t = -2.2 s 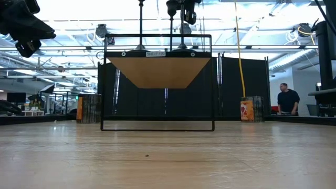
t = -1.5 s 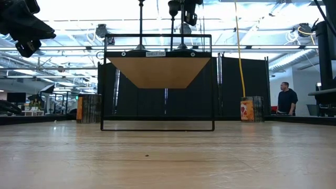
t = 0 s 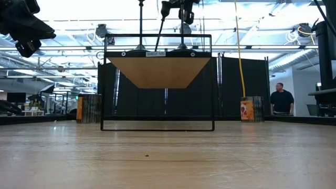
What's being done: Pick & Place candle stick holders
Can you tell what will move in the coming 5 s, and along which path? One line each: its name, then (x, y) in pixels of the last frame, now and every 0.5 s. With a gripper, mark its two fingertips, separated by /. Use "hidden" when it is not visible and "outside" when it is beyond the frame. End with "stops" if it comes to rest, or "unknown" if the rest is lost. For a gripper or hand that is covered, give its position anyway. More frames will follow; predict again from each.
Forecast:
black candlestick holder: (159, 35) (155, 37) (152, 40) (150, 40) (150, 40) (150, 40) (150, 40) (150, 41) (149, 42) (150, 38) (154, 34)
robot's left gripper: (55, 36)/(54, 32) (55, 36)/(54, 32) (64, 29)/(63, 26) (80, 5)/(80, 2) (102, 15)/(103, 9) (130, 32)/(131, 23) (147, 50)/(148, 40) (154, 55)/(154, 45) (156, 47)/(156, 45) (157, 36)/(157, 36) (163, 37)/(163, 36)
robot's right gripper: (171, 9)/(171, 9) (169, 8)/(169, 8) (165, 7)/(165, 7) (178, 22)/(178, 22) (199, 18)/(199, 18) (214, 22)/(214, 22) (220, 25)/(220, 25) (220, 26)/(220, 26) (220, 26)/(220, 26) (219, 24)/(219, 24) (218, 23)/(218, 23)

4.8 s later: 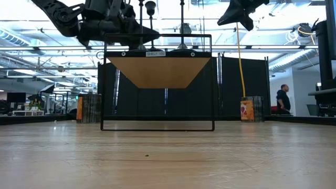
robot's left gripper: (159, 35)/(159, 34) (164, 37)/(164, 36) (165, 37)/(164, 35) (165, 32)/(165, 31) (165, 29)/(165, 28) (165, 29)/(165, 28) (166, 32)/(165, 28) (166, 34)/(163, 27) (166, 36)/(163, 24) (157, 42)/(154, 29) (139, 69)/(140, 59)

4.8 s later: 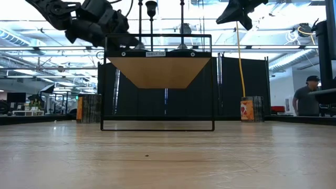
robot's left gripper: (145, 57)/(143, 46) (138, 71)/(138, 62) (139, 69)/(139, 65) (139, 70)/(139, 68) (142, 71)/(141, 69) (145, 69)/(145, 66) (139, 64)/(140, 62) (104, 78)/(106, 77) (84, 89)/(95, 87) (79, 101)/(93, 98) (82, 104)/(91, 102)

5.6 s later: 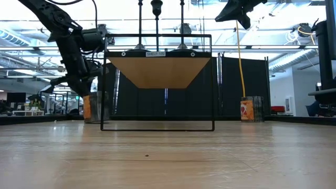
ribbed glass candle holder with orange label: (96, 107) (103, 97) (117, 79) (134, 60) (148, 46) (150, 48) (148, 53) (147, 61) (148, 66) (148, 66) hidden
robot's left gripper: (89, 102)/(89, 102) (93, 97)/(94, 97) (96, 54)/(96, 54) (120, 34)/(120, 34) (141, 44)/(141, 44) (144, 47)/(144, 47) (144, 52)/(144, 52) (143, 59)/(143, 59) (146, 63)/(146, 63) (146, 64)/(146, 63) (146, 62)/(150, 61)

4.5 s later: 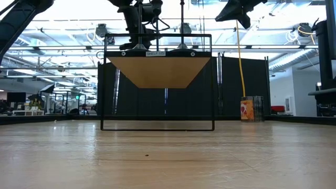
robot's left gripper: (146, 64)/(146, 63) (146, 62)/(150, 61) (128, 32)/(132, 30) (115, 36)/(118, 33) (106, 37)/(108, 32) (98, 28)/(99, 21) (94, 30)/(95, 23) stops
robot's right gripper: (216, 20)/(216, 20) (216, 20)/(216, 20) (216, 20)/(216, 20) (217, 21)/(217, 21) (217, 23)/(217, 23) (229, 43)/(230, 44) (245, 72)/(251, 72) (251, 87)/(262, 87) (255, 93)/(265, 92) (256, 103)/(266, 103) (257, 101)/(263, 101)

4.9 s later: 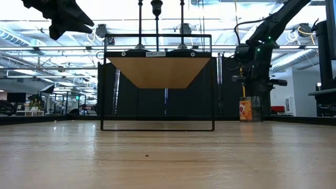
ribbed glass candle holder with orange label: (251, 109) (251, 109) (251, 108) (243, 79) (221, 51) (200, 45) (192, 52) (189, 59) hidden hidden hidden
robot's right gripper: (256, 101)/(263, 101) (261, 100)/(262, 100) (261, 98)/(261, 98) (256, 72)/(256, 72) (230, 44)/(230, 44) (207, 46)/(207, 46) (196, 53)/(196, 53) (191, 59)/(191, 59) (190, 60)/(190, 60) (189, 64)/(189, 64) (187, 62)/(187, 62)

